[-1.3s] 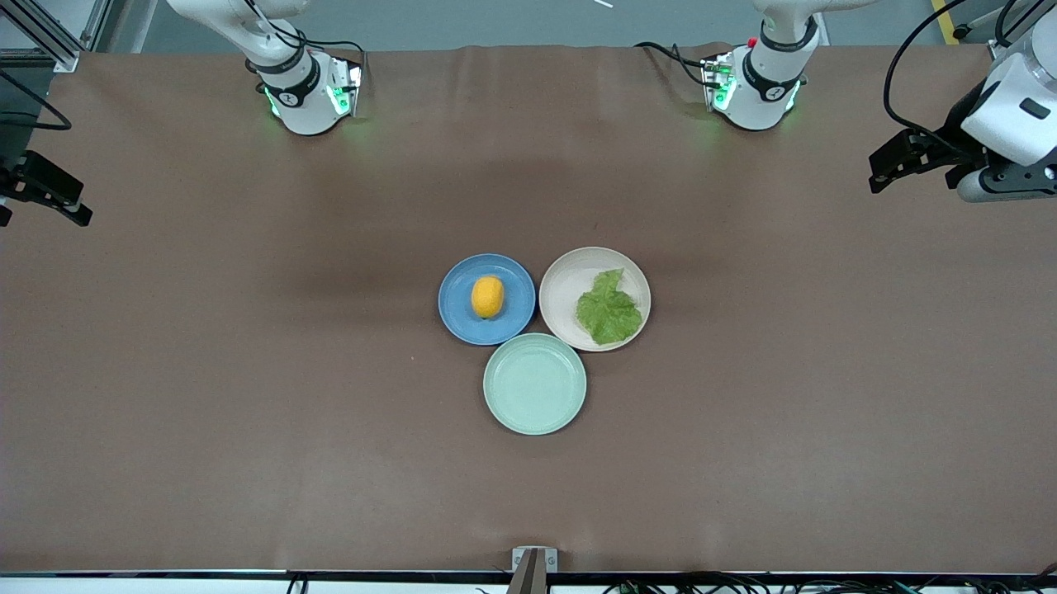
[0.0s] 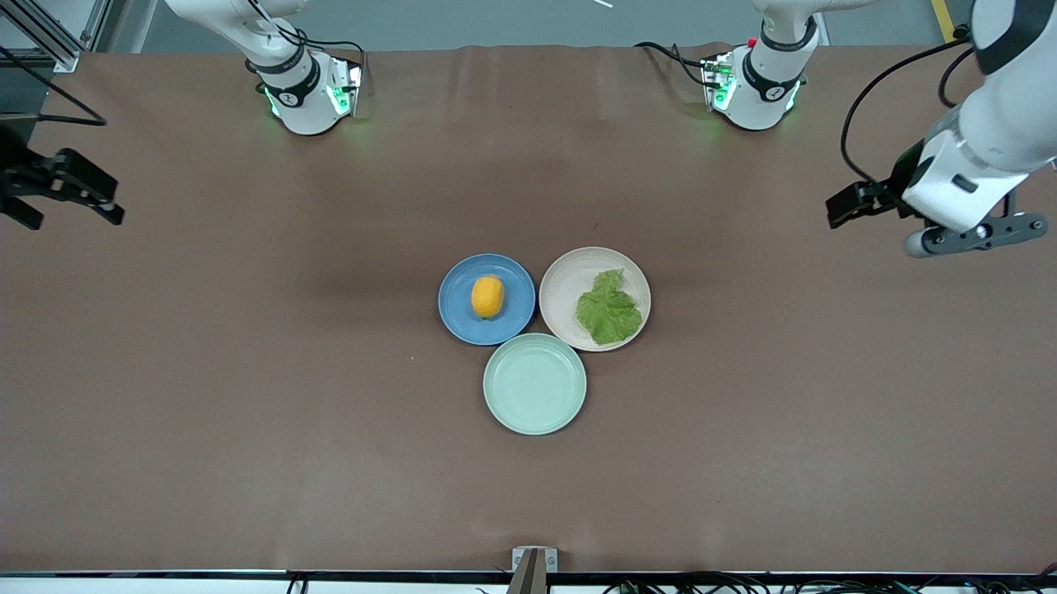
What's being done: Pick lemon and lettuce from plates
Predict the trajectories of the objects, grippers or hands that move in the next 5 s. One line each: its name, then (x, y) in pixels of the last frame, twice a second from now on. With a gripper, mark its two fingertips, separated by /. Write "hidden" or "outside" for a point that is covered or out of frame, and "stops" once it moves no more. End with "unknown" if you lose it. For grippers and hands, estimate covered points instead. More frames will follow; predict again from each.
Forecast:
yellow lemon: (487, 297) (487, 297) (487, 297) (487, 297) (487, 297) (487, 297) (487, 297) (487, 297) (487, 297) (465, 296) (360, 295)
green lettuce leaf: (608, 310) (608, 310) (608, 310) (608, 310) (608, 310) (608, 310) (606, 312) (637, 321) (687, 330) (731, 338) (753, 346)
robot's left gripper: (832, 224)/(894, 214) (770, 264)/(822, 242) (709, 295)/(749, 267) (660, 301)/(683, 268) (625, 309)/(634, 281) (618, 314)/(625, 290) (619, 309)/(620, 307) (644, 323)/(645, 321) (716, 338)/(716, 336) (749, 343)/(749, 341) (782, 350)/(782, 348)
robot's right gripper: (48, 224)/(122, 219) (217, 244)/(284, 230) (300, 264)/(361, 248) (366, 262)/(421, 246) (443, 253)/(494, 248) (462, 255)/(509, 251) (476, 265)/(520, 263) (464, 286)/(507, 287) (471, 290)/(506, 291) (475, 293)/(502, 294) (348, 269)/(382, 271)

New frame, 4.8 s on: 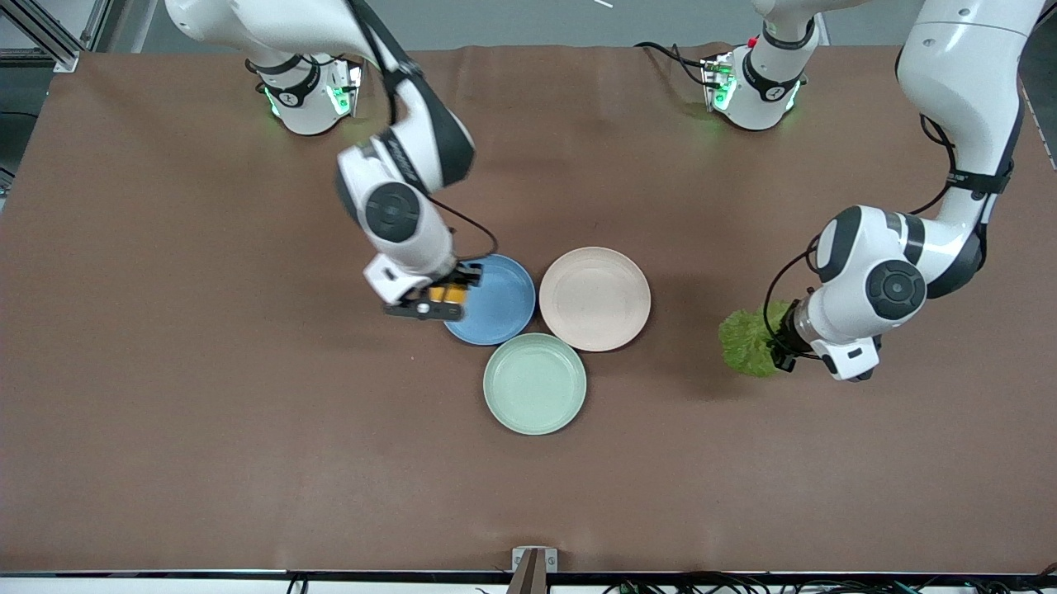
yellow lemon: (448, 295) (270, 294) (187, 330) (209, 333) stops
robot's left gripper: (771, 346)/(771, 344) (775, 353)/(775, 351) (778, 365)/(783, 344) (780, 377)/(792, 334) (779, 369)/(799, 324) (775, 363)/(810, 327) (821, 333)/(867, 301) (865, 293)/(924, 266) (880, 261)/(946, 240) (908, 214)/(978, 202) (908, 199)/(978, 191)
robot's right gripper: (438, 283)/(467, 285) (251, 278)/(286, 278) (173, 317)/(204, 316) (199, 320)/(227, 321) (203, 324)/(230, 325) (182, 307)/(226, 305) (115, 254)/(167, 246) (85, 232)/(147, 225) (83, 213)/(150, 212) (77, 206)/(144, 204) (89, 210)/(155, 207)

